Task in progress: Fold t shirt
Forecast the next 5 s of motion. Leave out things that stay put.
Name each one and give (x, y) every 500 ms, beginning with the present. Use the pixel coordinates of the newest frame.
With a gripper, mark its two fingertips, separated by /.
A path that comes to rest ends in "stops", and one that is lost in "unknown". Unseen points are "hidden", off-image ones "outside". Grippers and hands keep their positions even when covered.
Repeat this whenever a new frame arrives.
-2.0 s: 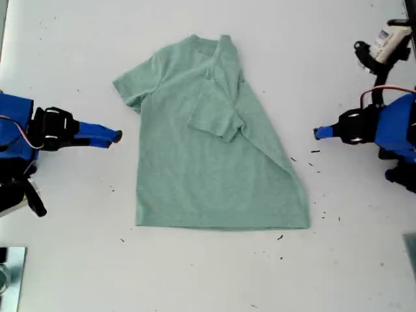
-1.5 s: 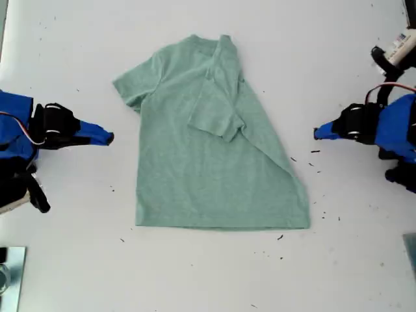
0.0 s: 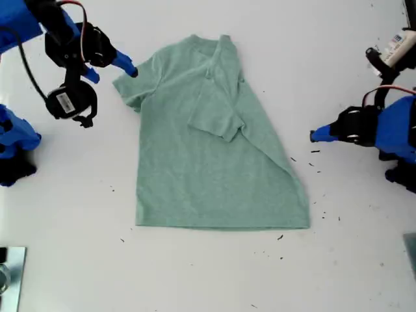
green t-shirt: (208, 147) (204, 145) (203, 145) (203, 146) (205, 145) (205, 144) (206, 144) (207, 144) (208, 144) (216, 148) (222, 149)
robot's left gripper: (110, 77)/(135, 74) (128, 88)/(135, 87) (127, 53)/(128, 53) (204, 91)/(205, 91) (192, 80)/(209, 80) (122, 106)/(122, 106) (112, 130)/(112, 130) stops
robot's right gripper: (316, 138)/(315, 137) (316, 140)/(314, 139) (316, 142)/(314, 142) (315, 147)/(314, 146) (315, 149)/(314, 149) (315, 149)/(314, 149) (316, 148)/(314, 148) (308, 147)/(284, 156) (302, 171)/(278, 182) (303, 180)/(303, 180) (306, 173)/(306, 173)

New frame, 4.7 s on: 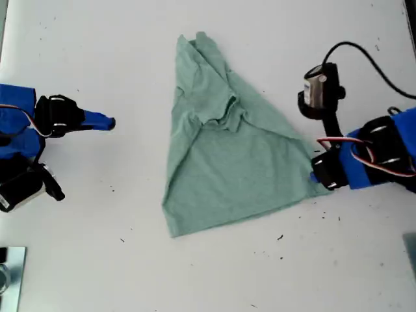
green t-shirt: (225, 152) (220, 147) (217, 146) (217, 145) (217, 145) (217, 145) (217, 145) (216, 145) (205, 145) (201, 141) (211, 138)
robot's left gripper: (112, 131)/(112, 131) (112, 131)/(112, 131) (112, 131)/(112, 131) (112, 130)/(112, 130) (113, 133)/(114, 133) (90, 164)/(91, 164) (139, 203)/(166, 206) (151, 203)/(172, 206) (147, 194)/(148, 194) (162, 179)/(163, 179) (217, 195)/(228, 197)
robot's right gripper: (315, 175)/(314, 175) (276, 179)/(275, 179) (253, 194)/(242, 201) (299, 175)/(285, 184) (327, 151)/(325, 152) (324, 149)/(323, 149) (323, 147)/(322, 148) stops

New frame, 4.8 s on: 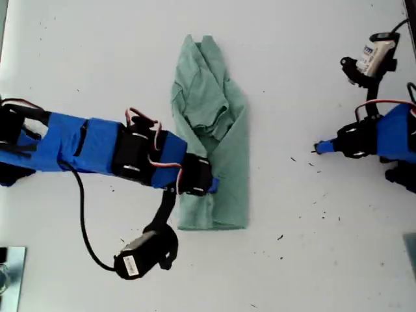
green t-shirt: (211, 138) (211, 139) (211, 140) (211, 140) (211, 140) (212, 140) (212, 140) (213, 140) (219, 141) (225, 142) (230, 124)
robot's left gripper: (214, 192)/(215, 192) (206, 188)/(222, 191) (127, 154)/(133, 152) (106, 161)/(106, 161) (117, 172)/(129, 169) (166, 213)/(188, 217) (184, 216)/(203, 221) (192, 215)/(192, 215) (192, 254)/(192, 255) (208, 173)/(208, 174) (208, 113)/(222, 114)
robot's right gripper: (322, 146)/(321, 147) (322, 146)/(321, 147) (322, 146)/(321, 147) (322, 146)/(321, 147) (319, 151)/(302, 158) (265, 185)/(240, 197) (251, 198)/(231, 208) (247, 203)/(245, 204) (243, 229)/(242, 231) (247, 150)/(245, 151) (254, 98)/(234, 105)

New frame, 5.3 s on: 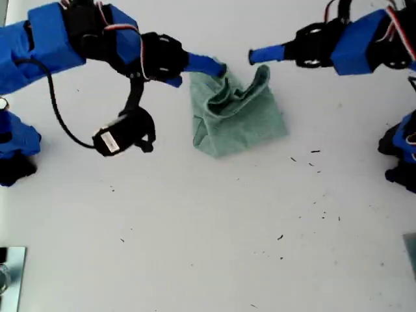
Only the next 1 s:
robot's left gripper: (189, 82)/(217, 76) (154, 72)/(164, 68) (116, 132)/(116, 132)
robot's right gripper: (275, 49)/(256, 49) (299, 57)/(284, 57) (323, 108)/(322, 108)

